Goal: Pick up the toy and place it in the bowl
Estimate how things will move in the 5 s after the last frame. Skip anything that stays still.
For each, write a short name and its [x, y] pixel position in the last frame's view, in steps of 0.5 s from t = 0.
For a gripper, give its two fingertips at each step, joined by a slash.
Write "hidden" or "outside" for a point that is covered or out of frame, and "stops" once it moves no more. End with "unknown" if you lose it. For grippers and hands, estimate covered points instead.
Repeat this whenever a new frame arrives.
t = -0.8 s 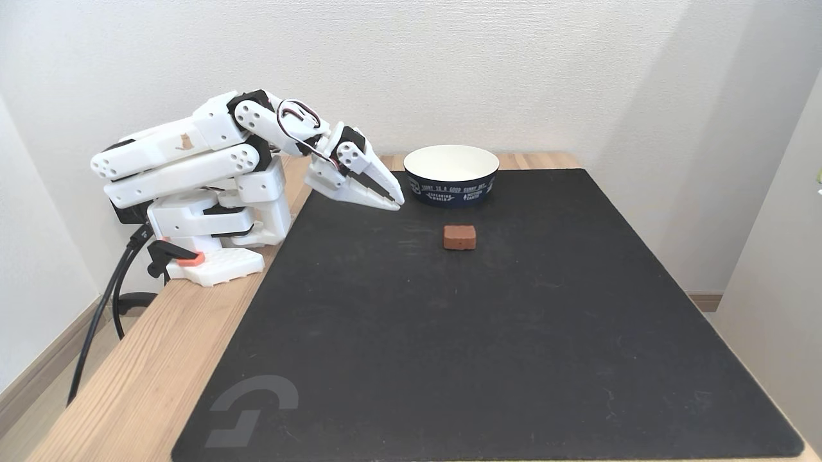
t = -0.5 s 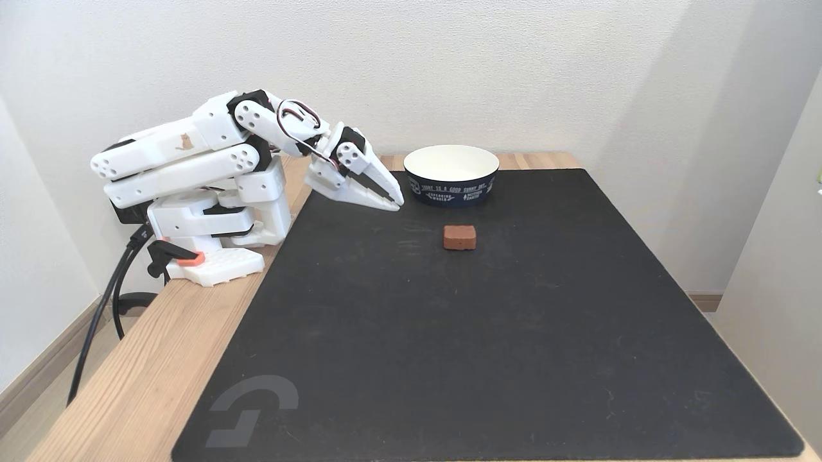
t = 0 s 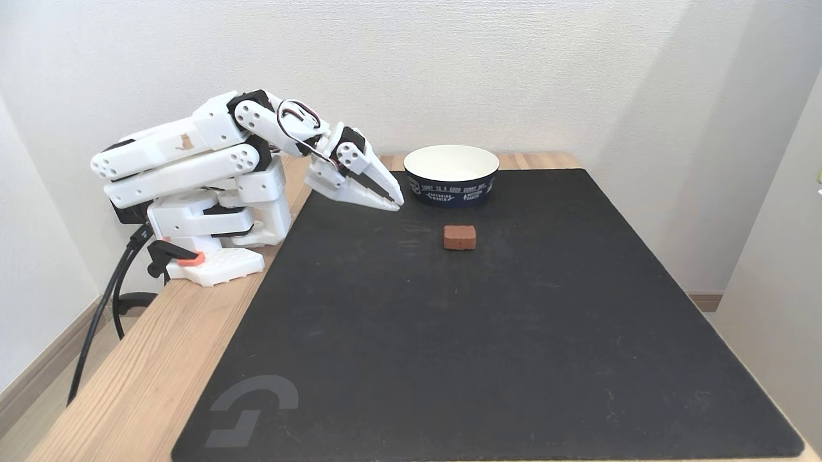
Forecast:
small brown block: [460, 237] [460, 237] [460, 237] [460, 237] [460, 237] [460, 237] [461, 237] [466, 188] [470, 139] [455, 157] [448, 172]
white robot gripper: [398, 208]/[403, 203] [398, 208]/[403, 203] [397, 212]/[425, 206] [396, 217]/[447, 210] [404, 224]/[468, 219] [426, 237]/[488, 236] [443, 239]/[479, 240] [451, 194]/[481, 184] [459, 149]/[483, 128] [479, 138]/[514, 102] [449, 172]/[470, 149]

